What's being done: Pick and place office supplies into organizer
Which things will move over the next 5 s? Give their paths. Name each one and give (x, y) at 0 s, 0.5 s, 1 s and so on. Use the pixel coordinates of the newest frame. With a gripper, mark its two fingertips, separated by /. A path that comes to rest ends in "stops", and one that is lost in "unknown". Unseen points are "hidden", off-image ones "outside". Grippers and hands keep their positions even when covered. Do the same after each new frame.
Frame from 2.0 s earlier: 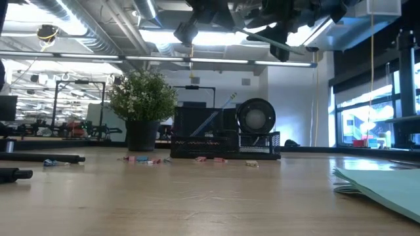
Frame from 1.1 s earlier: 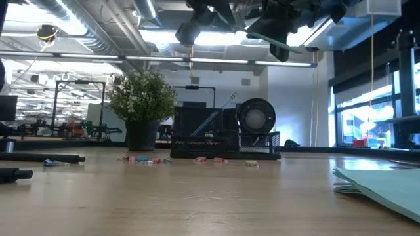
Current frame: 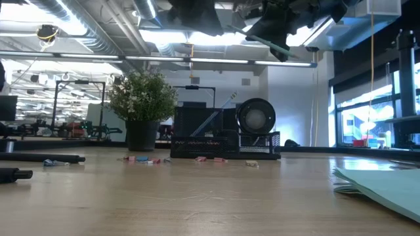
mint green pen: (264, 42) (264, 42) (263, 41) (261, 39) (259, 35) (257, 35) (254, 35) (250, 34) (248, 34) (249, 37) (248, 43)
robot's left gripper: (217, 35)/(222, 34) (231, 38)/(237, 32) (229, 32)/(231, 23) (227, 26)/(228, 16) (226, 19)/(227, 9) (227, 21)/(230, 7) (225, 29)/(228, 15) (226, 23)/(229, 9) (228, 24)/(230, 11) (229, 20)/(229, 16) (229, 18)/(230, 16)
robot's right gripper: (246, 37)/(246, 38) (246, 37)/(246, 38) (246, 37)/(246, 38) (244, 33)/(244, 35) (242, 28)/(242, 30) (242, 28)/(242, 30) (242, 28)/(242, 30) (238, 27)/(238, 29) (234, 28)/(234, 30) (234, 28)/(234, 30) (235, 26)/(235, 33)

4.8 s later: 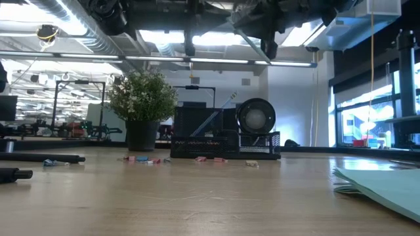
mint green pen: (249, 41) (247, 45) (234, 57) (219, 69) (205, 81) (203, 108) (205, 115) (206, 118) stops
robot's left gripper: (229, 18)/(229, 16) (229, 19)/(229, 17) (227, 29)/(227, 28) (228, 35)/(229, 34) (223, 48)/(223, 48) (228, 78)/(228, 78) (225, 95)/(226, 95) (225, 90)/(227, 89) (212, 32)/(211, 29) (150, 54)/(144, 53) (116, 101)/(107, 101)
robot's right gripper: (234, 27)/(234, 32) (242, 35)/(242, 49) (275, 59)/(274, 76) (289, 80)/(288, 94) (282, 77)/(281, 90) (276, 73)/(276, 87) stops

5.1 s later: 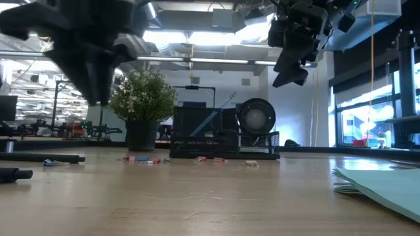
black pen: (39, 158) (39, 158) (39, 158) (39, 158) (39, 158) (50, 148) (108, 100) (168, 56) (205, 64) (210, 98) (209, 114)
robot's left gripper: (108, 106)/(98, 107) (88, 130)/(76, 132) (82, 145)/(70, 147) (80, 158)/(68, 162) (77, 167)/(67, 170) (79, 165)/(73, 167) (116, 120)/(113, 120) (198, 34)/(198, 32) (221, 43)/(222, 41) (228, 81)/(229, 81) (228, 97)/(230, 97)
robot's right gripper: (275, 72)/(274, 86) (272, 70)/(271, 84) (271, 69)/(270, 83) (268, 67)/(267, 81) (268, 67)/(267, 81) (268, 67)/(267, 81) (268, 67)/(267, 81) (267, 66)/(266, 80) (263, 63)/(262, 77) stops

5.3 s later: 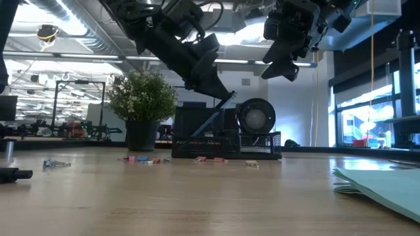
black pen: (209, 115) (203, 122) stops
robot's left gripper: (228, 97)/(230, 97) (224, 65)/(227, 62) (204, 7)/outside (129, 41)/(121, 29) (29, 142)/(8, 133) (43, 131)/(22, 118) (51, 130)/(27, 108) (65, 92)/(42, 70) (20, 146)/outside (3, 183)/outside (15, 183)/outside

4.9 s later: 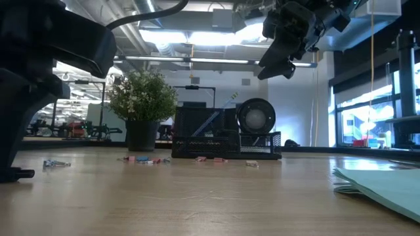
black pen: (10, 174) (21, 148) (31, 121) (82, 107) (143, 96) (204, 85) (213, 94) (208, 108) (201, 123) stops
robot's left gripper: (16, 182)/outside (14, 185)/(6, 188) (42, 142)/(39, 141) (166, 52)/(167, 50) (225, 25)/(225, 24) (231, 58)/(232, 57) (229, 84)/(230, 83) (223, 97)/(223, 97) (222, 97)/(224, 97) (226, 53)/(228, 51) (231, 34)/(233, 28)
robot's right gripper: (260, 67)/(259, 78) (260, 67)/(259, 78) (260, 67)/(259, 78) (260, 66)/(259, 78) (259, 66)/(258, 77) (258, 68)/(258, 79) (261, 71)/(261, 81) (262, 72)/(262, 82) (262, 71)/(262, 82) (276, 81)/(276, 91) (338, 72)/(335, 86)

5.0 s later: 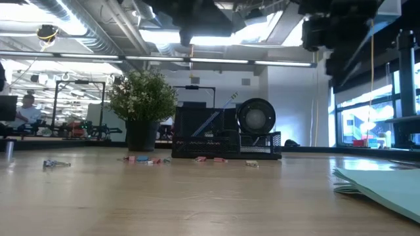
pink-handled scissors: (408, 165) (408, 165) (408, 165) (408, 165) (408, 166) (388, 167) (371, 167) (367, 167) (372, 167) (375, 167) (376, 167)
robot's left gripper: (231, 34)/(233, 28) outside outside outside outside outside outside outside stops
robot's right gripper: (338, 72)/(335, 86) (411, 47)/(383, 70) outside/(402, 64) outside outside/(418, 173) (402, 176)/(353, 161) (347, 163)/(318, 152) (352, 164)/(327, 154) (367, 178)/(342, 170) (363, 178)/(351, 174) (362, 178)/(352, 175)

